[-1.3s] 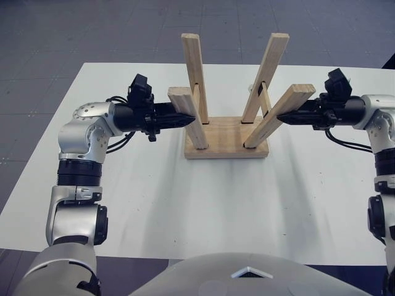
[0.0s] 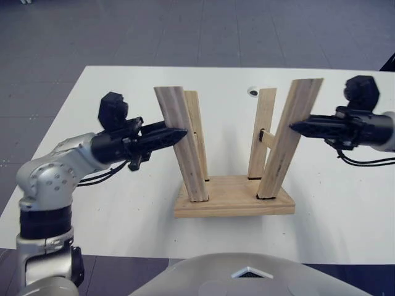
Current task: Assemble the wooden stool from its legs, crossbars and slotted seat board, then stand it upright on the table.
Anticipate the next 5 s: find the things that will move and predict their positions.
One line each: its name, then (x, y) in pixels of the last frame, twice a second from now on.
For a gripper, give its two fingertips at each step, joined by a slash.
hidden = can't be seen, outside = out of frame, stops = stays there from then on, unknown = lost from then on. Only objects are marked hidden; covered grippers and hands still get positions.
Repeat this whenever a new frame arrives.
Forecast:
wooden stool: (233, 159) (229, 148) (224, 138) (222, 131) (226, 130) (226, 130) (226, 130) (228, 123) (234, 107) (240, 99) (241, 93)
left gripper: (188, 131)/(181, 123) (185, 151)/(179, 142) (182, 172)/(177, 161) (182, 180)/(176, 169) (185, 170)/(178, 160) (185, 167)/(178, 152) (184, 165)/(179, 150) (181, 148)/(177, 137) (169, 108)/(164, 102) (148, 84)/(143, 87) (149, 75)/(145, 82)
right gripper: (289, 126)/(294, 119) (284, 135)/(290, 126) (280, 144)/(286, 133) (279, 152)/(285, 139) (284, 156)/(289, 144) (275, 165)/(281, 150) (266, 169)/(274, 154) (273, 148)/(281, 137) (297, 110)/(303, 102) (325, 94)/(330, 91) (308, 79)/(312, 85)

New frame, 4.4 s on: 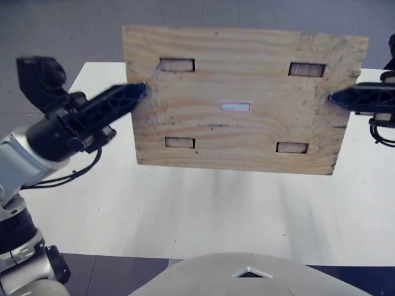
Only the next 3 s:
wooden stool: (239, 100) (240, 94) (241, 88) (241, 83) (239, 87) (237, 90) (236, 92)
left gripper: (147, 86)/(143, 88) (148, 77)/(144, 83) (149, 68)/(145, 78) (150, 63)/(145, 75) (147, 74)/(137, 83) (145, 86)/(129, 90) (144, 93)/(125, 94)
right gripper: (329, 97)/(333, 92) (311, 82)/(316, 86) (294, 66)/(298, 80) (284, 55)/(291, 75) (303, 64)/(320, 77) (323, 72)/(350, 79) (335, 77)/(368, 80)

